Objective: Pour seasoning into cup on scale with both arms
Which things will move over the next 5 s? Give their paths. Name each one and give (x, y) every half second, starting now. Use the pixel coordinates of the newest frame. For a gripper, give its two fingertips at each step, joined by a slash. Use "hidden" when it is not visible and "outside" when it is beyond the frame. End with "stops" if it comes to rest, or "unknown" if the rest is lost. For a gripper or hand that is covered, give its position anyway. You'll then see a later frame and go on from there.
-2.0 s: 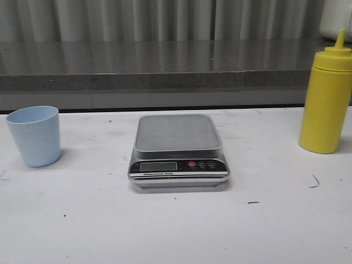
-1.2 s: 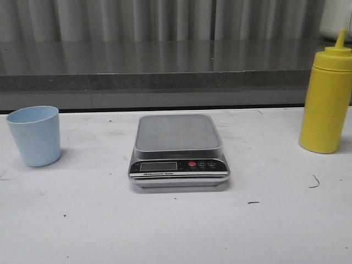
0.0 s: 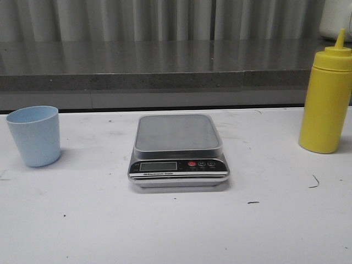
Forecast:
light blue plastic cup: (35, 136) (35, 136) (35, 136) (35, 136) (35, 136) (35, 136) (35, 136) (46, 114) (58, 90) (103, 73) (156, 67)
robot's left gripper: outside outside outside outside outside outside/(21, 119) (7, 141)/(32, 140) (19, 139)/(23, 139) (23, 117)/(24, 117) (98, 52)/(99, 52) (141, 76)/(143, 76)

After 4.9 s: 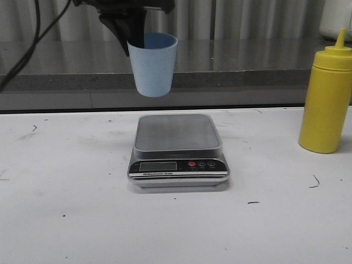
light blue plastic cup: (153, 64) (167, 77) (181, 90) (190, 104) (180, 105) (174, 106) (166, 108) stops
robot's left gripper: (137, 63)/(138, 63) (155, 81)/(156, 82) (158, 82)/(160, 83) (175, 111)/(177, 111) (163, 110)/(164, 110) (158, 112)/(159, 112) (150, 108)/(151, 108) (139, 106)/(163, 108) (93, 30)/(123, 33) outside/(1, 12) outside

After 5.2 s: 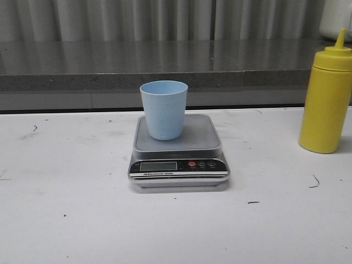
yellow squeeze bottle: (327, 98) (327, 98) (327, 98) (327, 98) (327, 98) (327, 98) (327, 98) (328, 98) (327, 94) (316, 72) (299, 55)
robot's right gripper: outside outside outside outside outside outside (338, 127)/outside (318, 120)/outside (317, 119)/(345, 120) (308, 114)/(335, 110) (276, 82)/(299, 64)

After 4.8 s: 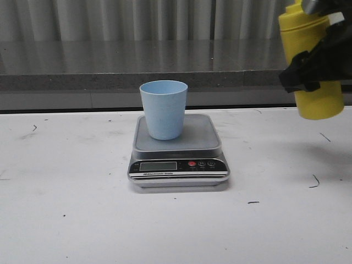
yellow squeeze bottle: (310, 59) (283, 50) (256, 40) (238, 30) (231, 20) (229, 17) (234, 18) (267, 17) (316, 31) (326, 56) (310, 73)
robot's right gripper: (297, 91)/(323, 79) (255, 68)/(275, 46) (242, 64)/(253, 37) (250, 66)/(250, 37) (244, 45)/(235, 15) (242, 43)/(232, 14) (240, 47)/(236, 16) (253, 55)/(272, 29) (309, 59)/(339, 47) (311, 86)/(337, 81) (296, 99)/(320, 97)

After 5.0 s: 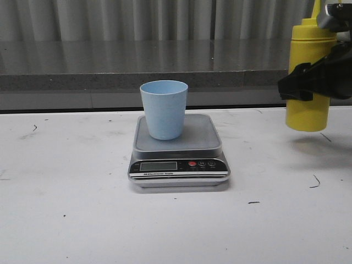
yellow squeeze bottle: (310, 73) (315, 82) (319, 90) (322, 97) stops
robot's right gripper: (296, 98)/(321, 95) (294, 118)/(319, 116) (294, 124)/(321, 121) (334, 112)/outside outside outside stops

